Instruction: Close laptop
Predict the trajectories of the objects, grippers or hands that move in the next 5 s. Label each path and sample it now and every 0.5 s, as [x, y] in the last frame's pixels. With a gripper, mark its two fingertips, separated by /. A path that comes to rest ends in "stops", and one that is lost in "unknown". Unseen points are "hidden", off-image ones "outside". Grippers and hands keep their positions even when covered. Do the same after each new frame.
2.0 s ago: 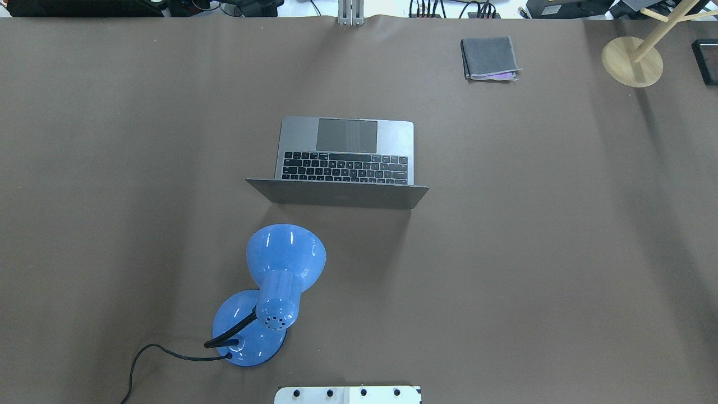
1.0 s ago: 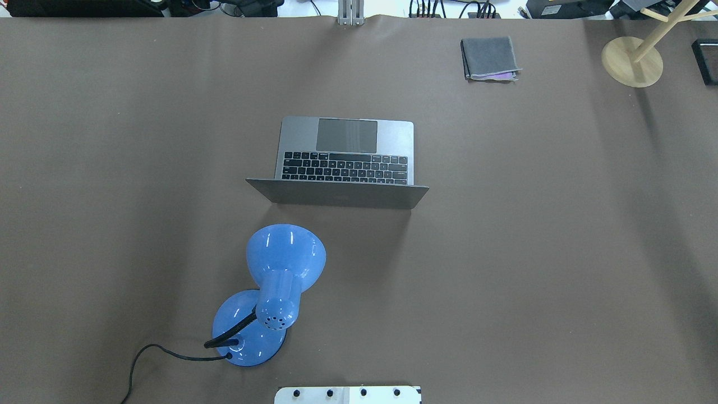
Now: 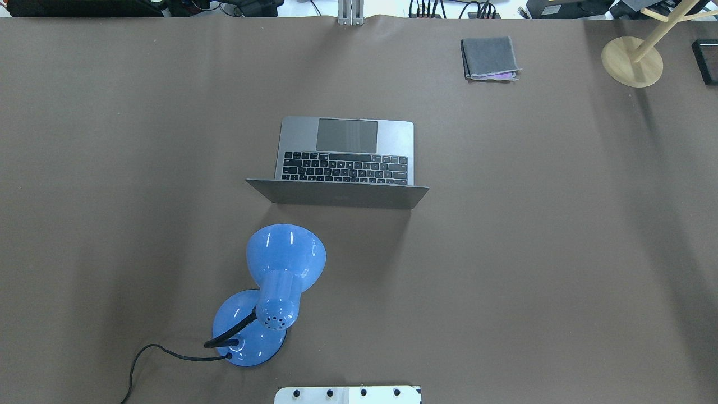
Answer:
robot's left gripper: outside outside outside [76, 159]/[96, 169] [151, 203]/[155, 206] [203, 238]/[203, 238] [248, 235]/[248, 235] [261, 233]/[261, 233] [265, 222]/[265, 222] [268, 211]/[268, 211] [263, 198]/[263, 198]
robot's right gripper: outside outside [654, 175]/[683, 171] [591, 203]/[610, 205] [569, 226]/[569, 226] [503, 241]/[503, 241] [457, 250]/[457, 250] [427, 237]/[427, 237] [427, 223]/[427, 223] [422, 216]/[422, 216] [420, 213]/[420, 213]

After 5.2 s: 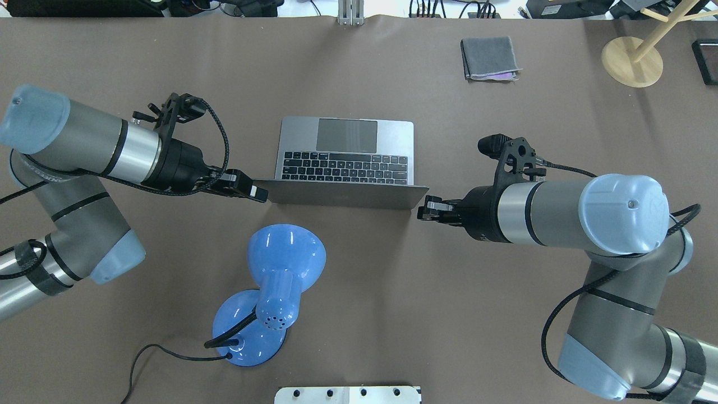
robot's left gripper: [263, 196]/[263, 196] [261, 181]/[261, 181] [262, 161]/[262, 161] [265, 145]/[265, 145] [270, 134]/[270, 134] [272, 125]/[272, 125] [275, 122]/[275, 122] [280, 135]/[280, 135] [286, 130]/[286, 130] [235, 111]/[252, 107] [91, 92]/[125, 89]
robot's right gripper: [418, 210]/[418, 210] [415, 189]/[415, 189] [414, 167]/[414, 167] [415, 155]/[415, 155] [417, 141]/[417, 141] [414, 136]/[414, 136] [414, 134]/[414, 134] [416, 139]/[416, 139] [414, 132]/[414, 132] [456, 119]/[458, 120] [547, 118]/[576, 121]

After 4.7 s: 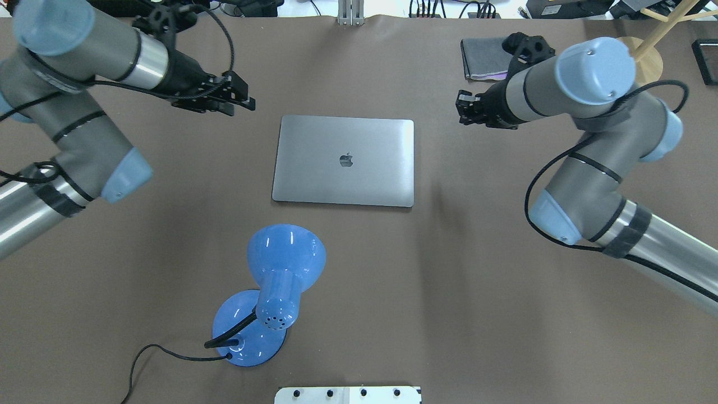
robot's left gripper: [169, 99]/[199, 92] [29, 92]/[63, 95] outside outside outside outside outside outside outside stops
robot's right gripper: [492, 117]/[505, 120] [617, 125]/[661, 125] outside outside outside stops

